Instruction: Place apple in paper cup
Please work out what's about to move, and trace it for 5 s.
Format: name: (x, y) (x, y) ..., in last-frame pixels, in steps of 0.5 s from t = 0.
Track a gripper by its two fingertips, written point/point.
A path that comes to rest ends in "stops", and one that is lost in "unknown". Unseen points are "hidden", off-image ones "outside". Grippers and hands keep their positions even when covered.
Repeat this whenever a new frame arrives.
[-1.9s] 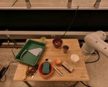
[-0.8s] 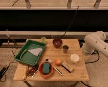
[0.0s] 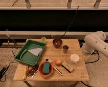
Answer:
red-orange apple: (58, 62) (58, 62) (58, 62) (58, 62) (58, 62) (58, 62) (58, 62) (58, 62) (58, 61) (56, 60) (56, 60)
robot's right gripper: (83, 62)/(80, 52) (83, 62)/(80, 52) (79, 58)/(77, 49) (73, 55)/(71, 46) (66, 55)/(64, 47) (62, 56)/(59, 49) (61, 59)/(56, 52) (60, 62)/(55, 55) (60, 63)/(55, 56) stops

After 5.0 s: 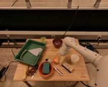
red-orange apple: (56, 60) (57, 60) (57, 60) (56, 60) (56, 59) (58, 57) (60, 55) (66, 52) (71, 52) (74, 53) (75, 54)
robot's right gripper: (60, 64)/(55, 57) (59, 64)/(55, 57) (59, 64)/(54, 57) (58, 64)/(53, 57) (57, 63)/(53, 58) (56, 61)/(55, 60) (59, 57)/(59, 56) (65, 54)/(65, 53) (71, 53)/(70, 52) (73, 54)/(73, 53) (75, 59)/(73, 51)

